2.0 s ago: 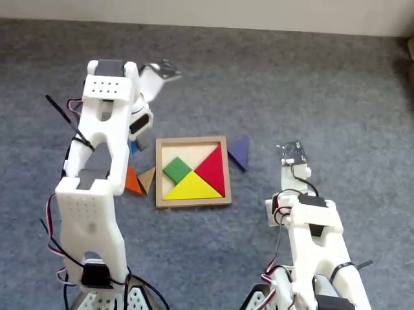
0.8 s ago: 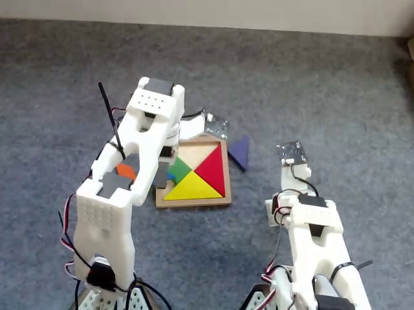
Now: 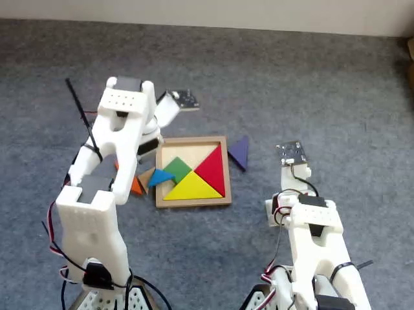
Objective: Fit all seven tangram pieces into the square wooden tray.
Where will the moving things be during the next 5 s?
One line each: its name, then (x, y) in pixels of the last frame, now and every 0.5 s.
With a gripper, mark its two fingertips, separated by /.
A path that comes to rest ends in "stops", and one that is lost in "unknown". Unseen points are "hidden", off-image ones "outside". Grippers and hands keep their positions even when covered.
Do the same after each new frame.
green square: (177, 170) (179, 168) (180, 166) (182, 163) (183, 159) (184, 158) (188, 156) (191, 155) (191, 154) (193, 153) (193, 150)
small blue triangle: (160, 177) (169, 181) (172, 183) (175, 180) (178, 175) (177, 176) (177, 174) (179, 169) (179, 169) (177, 165) (179, 158)
left gripper: (137, 156)/(141, 162) (160, 170)/(163, 177) (163, 174)/(167, 181) (167, 177)/(171, 184) (168, 174)/(175, 182) (169, 171)/(178, 183) (172, 167)/(181, 182) (172, 157)/(177, 168) (166, 163)/(171, 172) (165, 165)/(170, 173) (166, 160)/(170, 167)

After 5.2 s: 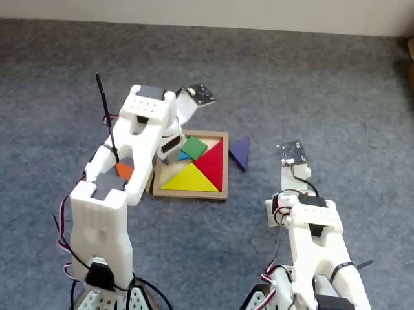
green square: (193, 148) (195, 148) (198, 147) (204, 144) (204, 144) (204, 144) (205, 145) (205, 145) (205, 145) (205, 145) hidden
small blue triangle: (179, 156) (181, 156) (182, 155) (185, 145) (185, 146) (187, 151) (187, 152) (187, 152) (187, 152) (187, 152) hidden
purple triangle: (241, 152) (241, 152) (243, 153) (250, 154) (250, 154) (250, 154) (250, 155) (250, 155) (250, 155) hidden (250, 155)
left gripper: (166, 157)/(170, 164) (170, 158)/(173, 167) (175, 154)/(177, 162) (179, 138)/(179, 145) (179, 131)/(179, 137) (178, 140)/(179, 147) (160, 130)/(163, 136) (129, 128)/(134, 134) (93, 157)/(100, 161) (81, 187)/(89, 189) (82, 195)/(91, 196)
right gripper: (276, 216)/(285, 216) (276, 216)/(285, 216) (276, 216)/(285, 216) (276, 216)/(285, 216) (276, 216)/(285, 216) (276, 216)/(285, 216) (276, 216)/(285, 216) (275, 202)/(284, 201) (252, 170)/(261, 168) (206, 158)/(214, 154) (178, 161)/(185, 156)

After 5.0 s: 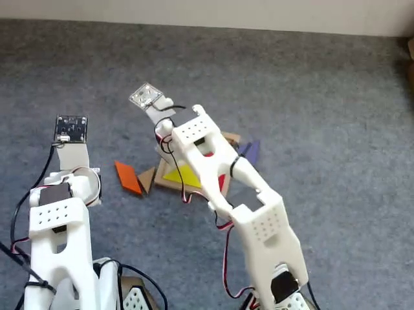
large yellow triangle: (192, 176) (184, 172) stops
large red triangle: (218, 164) (212, 166) (210, 167) stops
green square: hidden (205, 145) (204, 146) (203, 147) (203, 147) (202, 147) (201, 147) hidden hidden (182, 149) (182, 149)
small blue triangle: hidden hidden (190, 135) (186, 137) (184, 146) (184, 150) (184, 150) (175, 151) (166, 153) stops
small brown triangle: (147, 179) (140, 170) (139, 168) (139, 167) (139, 167) (139, 167) (139, 167) (139, 167) (139, 167) hidden hidden
left gripper: (82, 195)/(91, 196) (82, 195)/(91, 196) (82, 195)/(91, 196) (82, 195)/(91, 196) (82, 196)/(91, 197) (80, 197)/(90, 198) (78, 199)/(87, 200) (69, 203)/(78, 202) (61, 207)/(70, 204) (49, 213)/(57, 208) (49, 213)/(56, 209)
right gripper: (178, 161)/(185, 156) (177, 156)/(185, 151) (181, 142)/(189, 140) (181, 132)/(189, 134) (178, 134)/(186, 137) (189, 142)/(197, 144) (210, 150)/(219, 149) (188, 156)/(196, 154) (165, 161)/(174, 159) (134, 170)/(151, 167) (128, 177)/(147, 173)

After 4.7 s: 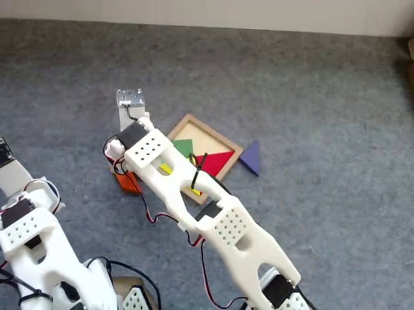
square wooden tray: (194, 160) (194, 160) (197, 158) (197, 158) (197, 158) (198, 157) (201, 157) (204, 156) stops
large yellow triangle: (182, 170) (182, 170) (184, 169) (184, 169) (184, 169) (185, 168) (187, 166) (190, 165) stops
large red triangle: (209, 168) (209, 168) (211, 167) (211, 167) (211, 167) (212, 167) (214, 167) (216, 167) stops
green square: (182, 149) (182, 149) (185, 147) (185, 147) (185, 146) (188, 145) (191, 144) (194, 142) stops
small blue triangle: (166, 152) (166, 152) (168, 149) (168, 149) (168, 149) hidden hidden hidden (179, 143) stops
small brown triangle: hidden hidden hidden hidden hidden (145, 165) (159, 153) (172, 142) (187, 135) (209, 145) (220, 139)
purple triangle: (252, 158) (252, 158) (253, 159) (253, 159) (253, 159) (255, 160) (257, 162) (259, 164) stops
right gripper: (131, 172)/(150, 170) (126, 180)/(146, 176) (131, 171)/(149, 170) (132, 172)/(149, 171) (132, 173)/(146, 171) (140, 167)/(151, 166) (153, 156)/(164, 154) (167, 146)/(178, 142) (182, 138)/(193, 134) (204, 146)/(215, 143) (212, 140)/(224, 136)

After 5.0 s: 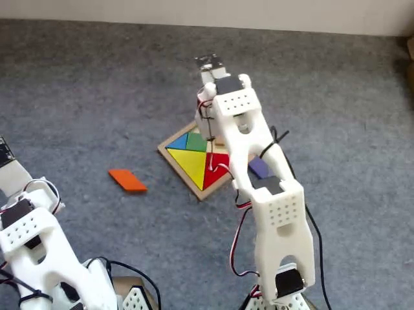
small brown triangle: (220, 139) (223, 140) hidden hidden (214, 147) (214, 147) hidden hidden hidden (214, 147) (214, 147)
orange parallelogram: (127, 180) (127, 180) (127, 180) (127, 180) (127, 180) hidden hidden hidden (185, 142) (219, 142) (227, 144)
right gripper: (212, 140)/(224, 136) (222, 139)/(232, 137) (206, 157)/(215, 153) (189, 153)/(199, 148) (135, 176)/(149, 165) (124, 190)/(140, 173) (141, 174)/(156, 161) (158, 159)/(172, 149) (179, 147)/(192, 139) (213, 148)/(225, 139) (224, 148)/(235, 140)

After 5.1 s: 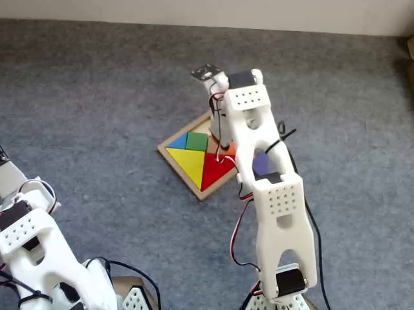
purple triangle: (261, 166) (261, 166) (261, 166) (261, 170) (261, 177) (262, 178) stops
left gripper: (45, 214)/(53, 209) (45, 214)/(53, 209) (45, 214)/(53, 209) (47, 213)/(54, 208) (61, 209)/(69, 206) (124, 200)/(131, 201) (187, 190)/(193, 195) (230, 182)/(237, 192) (243, 179)/(252, 191) (256, 175)/(267, 191) (259, 179)/(267, 193)
right gripper: (224, 149)/(236, 140) (239, 134)/(253, 132) (244, 141)/(258, 139) (253, 153)/(267, 152) (267, 168)/(280, 169) (291, 186)/(302, 188) (314, 204)/(323, 206) (328, 215)/(336, 218) stops

